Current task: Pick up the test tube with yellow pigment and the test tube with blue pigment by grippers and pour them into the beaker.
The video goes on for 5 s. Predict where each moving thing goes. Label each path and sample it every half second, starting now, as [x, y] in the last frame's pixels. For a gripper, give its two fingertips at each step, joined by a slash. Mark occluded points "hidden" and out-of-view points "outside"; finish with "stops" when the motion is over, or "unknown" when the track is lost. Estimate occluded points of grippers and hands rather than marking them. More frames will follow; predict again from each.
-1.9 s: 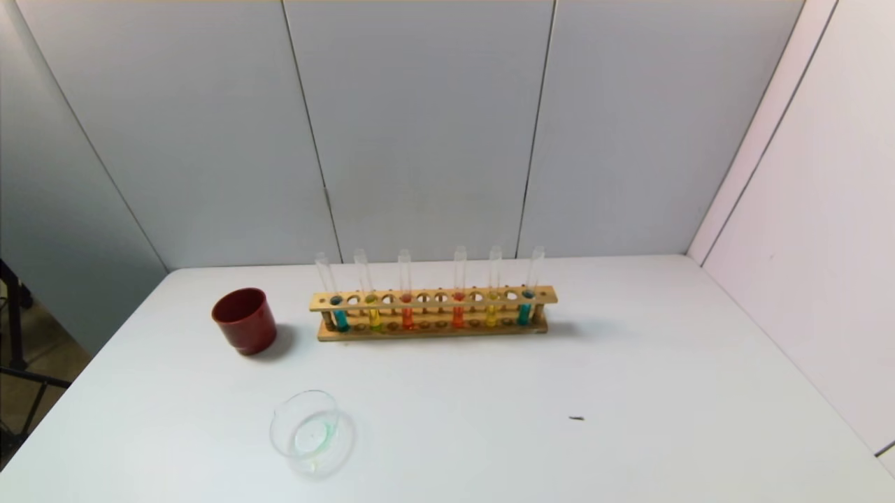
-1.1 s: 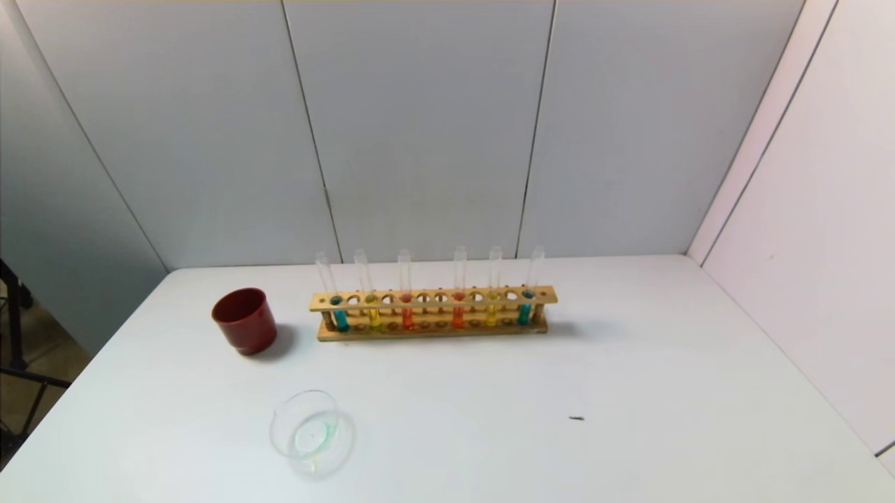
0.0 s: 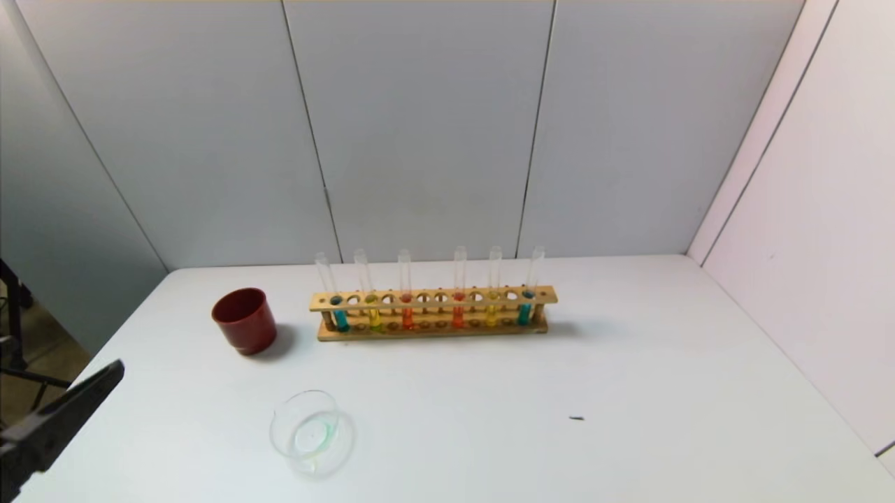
test tube with blue pigment: [331, 293] [331, 293] [331, 293] [331, 293] [331, 293] [331, 293] [331, 293] [331, 293] [331, 290] [330, 284] [328, 275]
robot's left gripper: [28, 355]/[122, 373] [155, 249]/[230, 263] [217, 241]/[284, 251] [259, 259]/[319, 267] [286, 270]/[343, 277] [301, 263]/[356, 268] [307, 264]/[356, 269] [325, 268]/[338, 270] [329, 270]/[338, 271] [327, 266]/[336, 266] [323, 249]/[332, 250]

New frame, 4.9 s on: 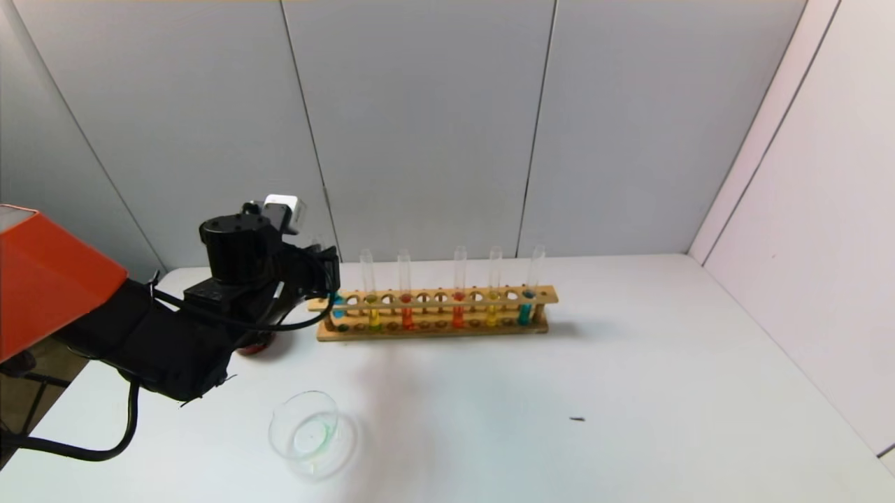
test tube with blue pigment: [329, 278] [320, 258] [303, 239] [248, 245] [176, 284] [145, 350] [152, 391] [174, 412] [197, 425] [208, 436] [210, 442]
robot's left gripper: [324, 251]/[333, 252] [319, 229]/[328, 230] [307, 205]/[317, 206] [251, 195]/[263, 196] [174, 244]/[187, 246] [146, 314]/[159, 318] [167, 349]/[178, 355] [204, 375]/[214, 382] [232, 390]/[239, 399] [254, 400]/[260, 410] [253, 413]/[257, 424]

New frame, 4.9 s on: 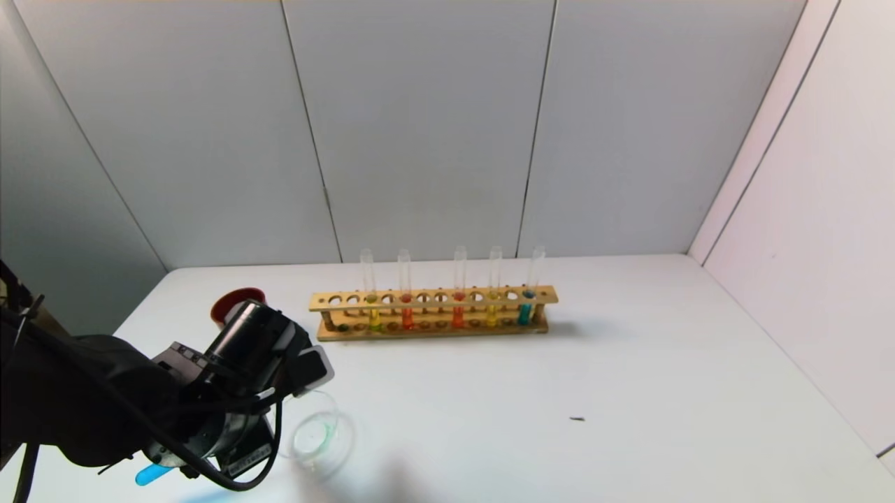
test tube with blue pigment: [211, 442] [206, 443] [207, 439] [208, 435] [213, 430] [205, 425] [209, 420] [202, 411] [207, 410] stops

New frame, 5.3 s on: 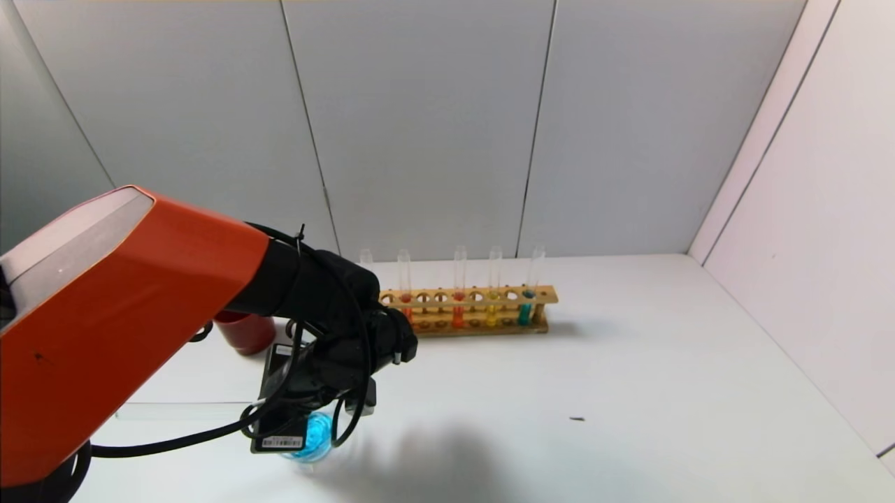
test tube with blue pigment: [213, 411] [186, 398] [165, 379] [183, 321] [201, 263] [212, 242] [230, 240] [234, 251] [242, 258] [243, 278] [245, 292]
robot's left gripper: [263, 407]/[261, 420] [255, 404]/[256, 416] [224, 351]/[230, 362] [219, 271]/[230, 278] [216, 226]/[228, 229] [216, 208]/[228, 209] [229, 216]/[240, 217] [233, 226]/[244, 227] [242, 231]/[252, 231] [246, 249]/[256, 250] [246, 262]/[257, 263]

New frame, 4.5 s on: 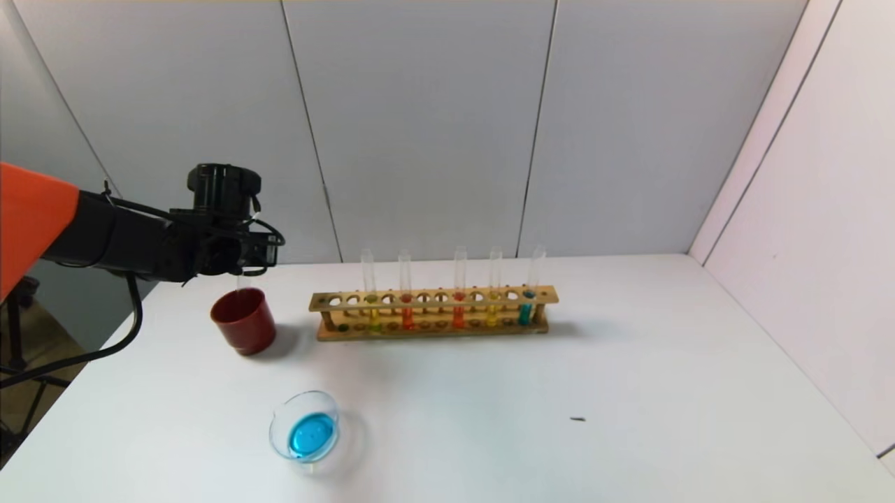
test tube with blue pigment: [243, 277] [245, 291] [246, 295] hidden hidden hidden hidden [246, 296] stops
robot's left gripper: [246, 247]/[256, 248] [246, 262]/[257, 263] [228, 257]/[270, 258] [231, 252]/[298, 255] [221, 264]/[293, 269] [250, 280]/[322, 285] [281, 287]/[351, 288] [312, 275]/[377, 275] [329, 270]/[390, 270] [337, 266]/[396, 265] [347, 266]/[388, 265]

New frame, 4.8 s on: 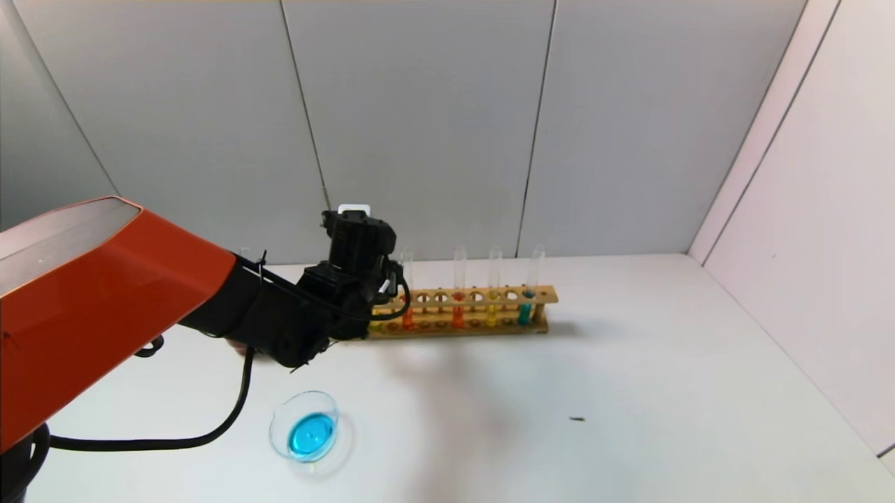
test tube with yellow pigment: [371, 291] [371, 291] [370, 287] [370, 278] [367, 266] [361, 251] [343, 234] [294, 259] [244, 285] [196, 316] [150, 358]
robot's left gripper: [340, 266]/[394, 265] [362, 264]/[376, 264] [364, 265]/[374, 265] [362, 252]/[372, 252] [358, 237]/[368, 238] [354, 222]/[364, 222] [349, 193]/[360, 194] [315, 182]/[327, 183] [261, 218]/[275, 219] [199, 268]/[214, 271] [169, 307]/[184, 312]

